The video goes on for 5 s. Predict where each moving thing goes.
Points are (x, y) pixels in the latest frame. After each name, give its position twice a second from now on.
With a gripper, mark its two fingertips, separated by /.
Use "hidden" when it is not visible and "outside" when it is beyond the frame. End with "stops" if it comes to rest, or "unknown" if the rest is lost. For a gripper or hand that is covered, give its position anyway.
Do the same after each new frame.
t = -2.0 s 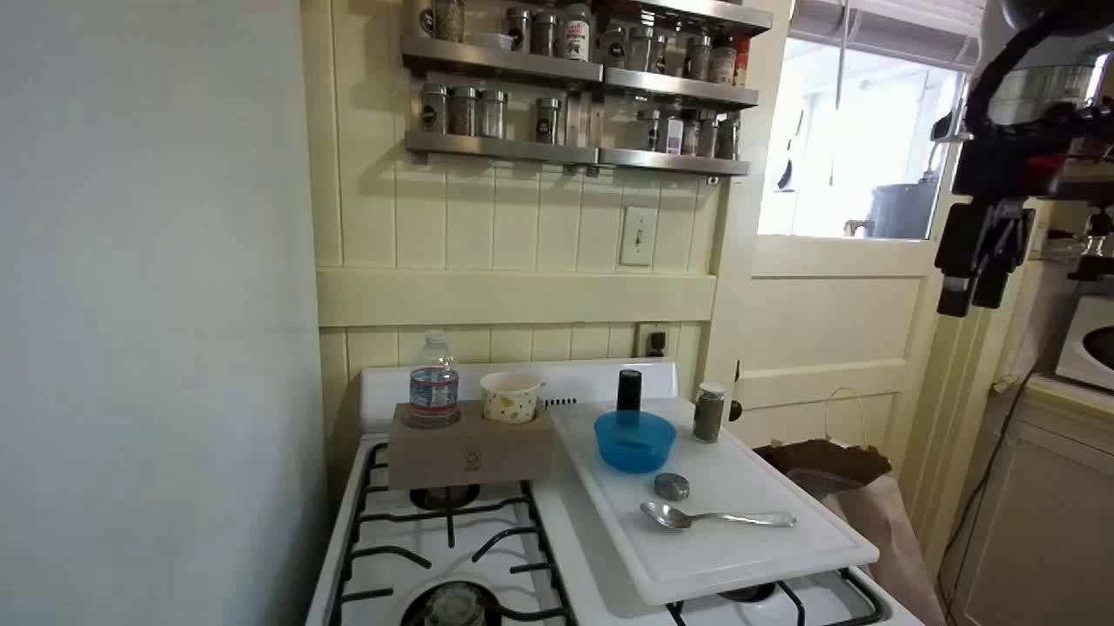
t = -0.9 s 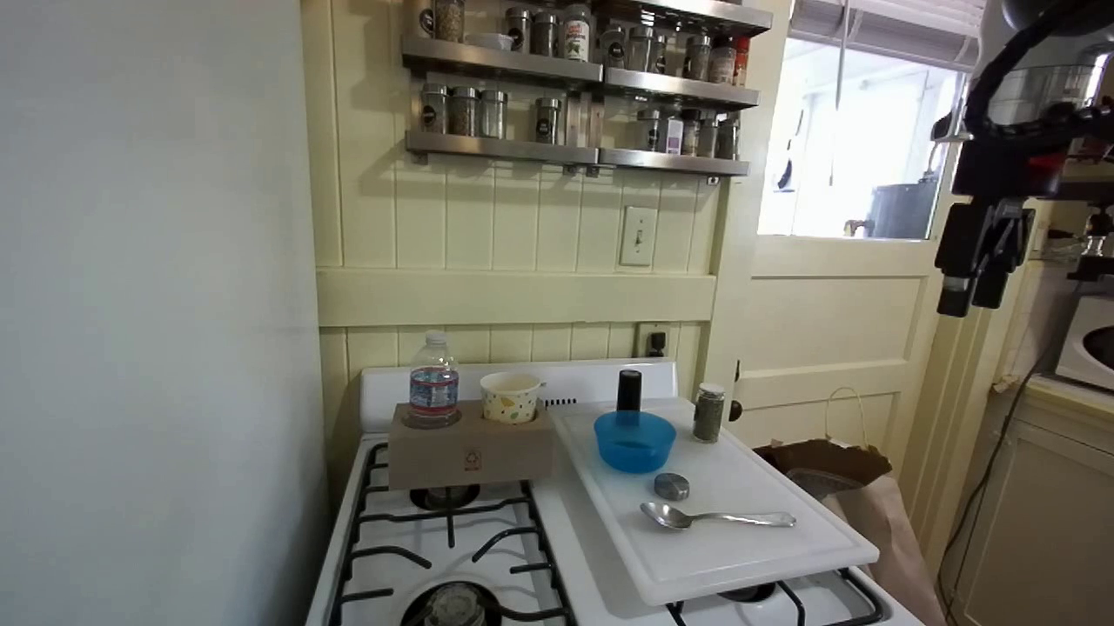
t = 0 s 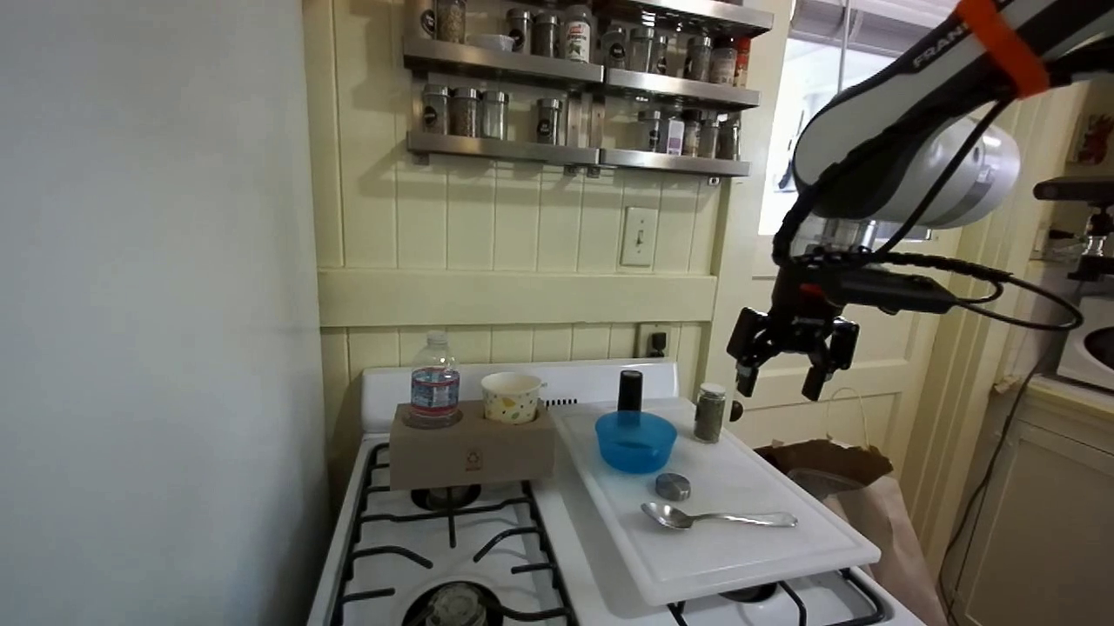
blue plastic bowl: (634, 442) (634, 442) (634, 442) (634, 442) (634, 442) (629, 420) (619, 374) (594, 354) (536, 453) (519, 494) (495, 533)
gripper: (809, 395)/(749, 392) (799, 384)/(739, 377) (717, 424)/(661, 403) (678, 453)/(625, 432) (675, 453)/(647, 441) (656, 443)/(654, 442) (673, 386)/(671, 386) (638, 348)/(636, 347) (577, 487)/(574, 487) (571, 495)/(569, 494) (547, 538)/(544, 538)

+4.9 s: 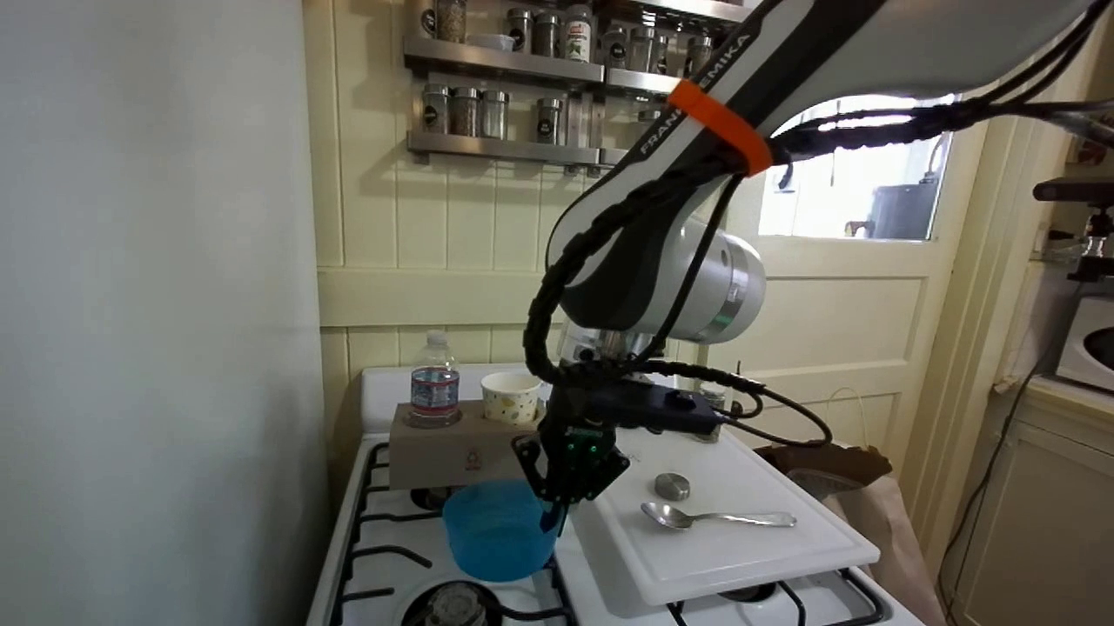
blue plastic bowl: (500, 530) (462, 550) (428, 560) (432, 543) (460, 555) (474, 569) stops
gripper: (552, 531)/(549, 531) (517, 546)/(515, 546) (485, 552)/(483, 553) (490, 536)/(487, 537) (519, 549)/(516, 550) (538, 552)/(521, 554) (573, 499)/(513, 503) (627, 383)/(555, 383) (631, 370)/(573, 375) (615, 366)/(566, 370) (587, 337)/(547, 353)

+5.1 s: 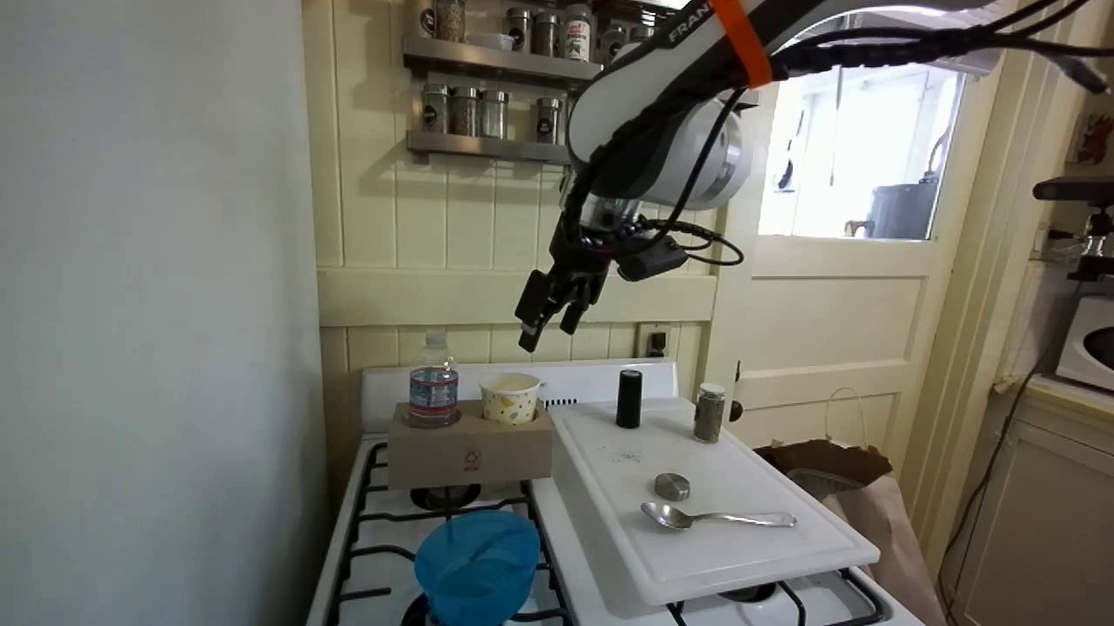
patterned paper cup: (510, 410) (510, 410) (510, 410) (510, 410) (509, 405) (519, 375) (542, 320) (567, 271) (603, 292) (639, 275) (723, 247)
gripper: (566, 332)/(529, 349) (520, 337)/(488, 352) (518, 359)/(488, 378) (516, 391)/(492, 410) (489, 395)/(482, 402) (486, 374)/(486, 374) (476, 313)/(475, 314) (545, 253)/(544, 254) (578, 273)/(577, 274) (611, 249)/(609, 250) (721, 225)/(720, 226)

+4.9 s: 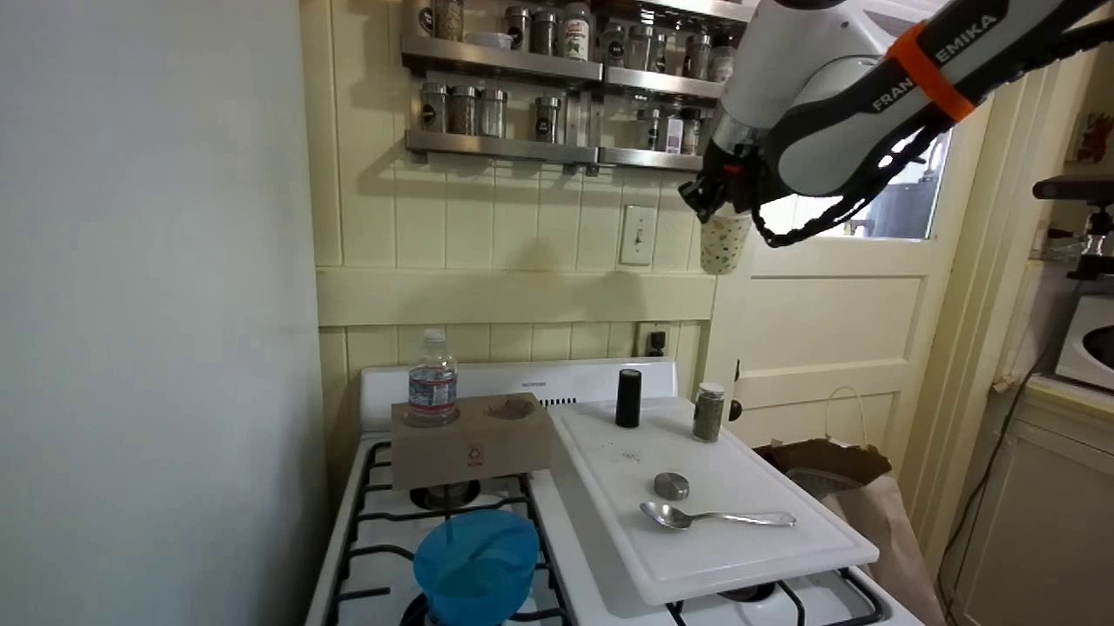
patterned paper cup: (724, 237) (722, 276) (719, 315) (714, 348) (700, 360) (684, 364) (677, 370) (678, 378) (676, 386) stops
gripper: (699, 218)/(698, 219) (724, 267)/(722, 267) (700, 300)/(698, 301) (695, 324)/(694, 324) (677, 338)/(676, 338) (663, 345)/(661, 346) (654, 351)/(653, 351) (655, 359)/(653, 359) (657, 365)/(653, 365) (673, 352)/(642, 359) (655, 305)/(610, 314)

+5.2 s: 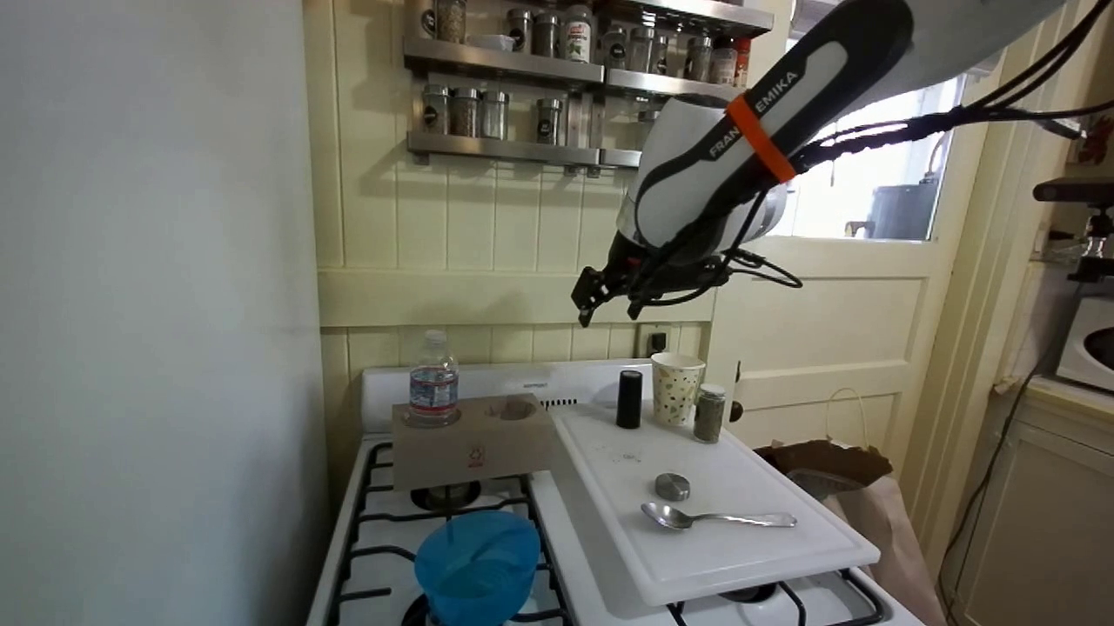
gripper: (629, 315)/(584, 323) (621, 333)/(579, 341) (629, 340)/(588, 349) (638, 347)/(597, 355) (641, 362)/(599, 368) (645, 370)/(602, 375) stops

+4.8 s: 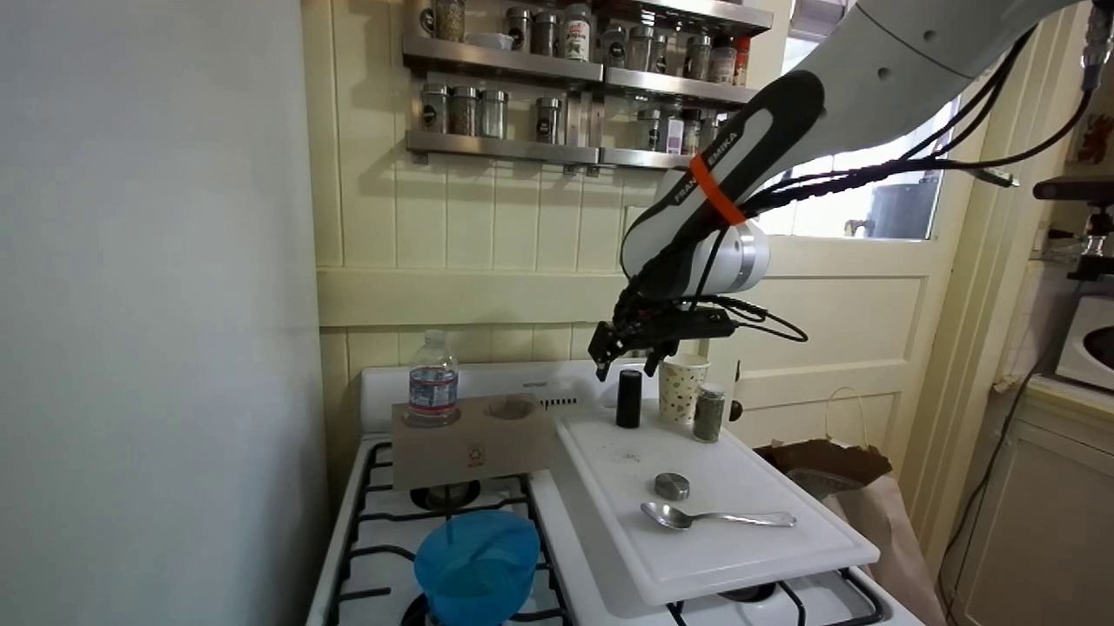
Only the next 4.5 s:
black cylindrical container: (628, 398) (628, 398) (628, 398) (610, 385) (534, 351) (518, 352) (502, 353) (505, 365) (511, 380) (517, 394)
gripper: (645, 374)/(602, 379) (651, 375)/(608, 381) (643, 384)/(620, 387) (626, 373)/(606, 376) (551, 334)/(531, 336) (516, 336)/(496, 336) (517, 336)/(497, 336) (521, 335)/(501, 335) (549, 369)/(529, 371) (532, 374)/(513, 379)

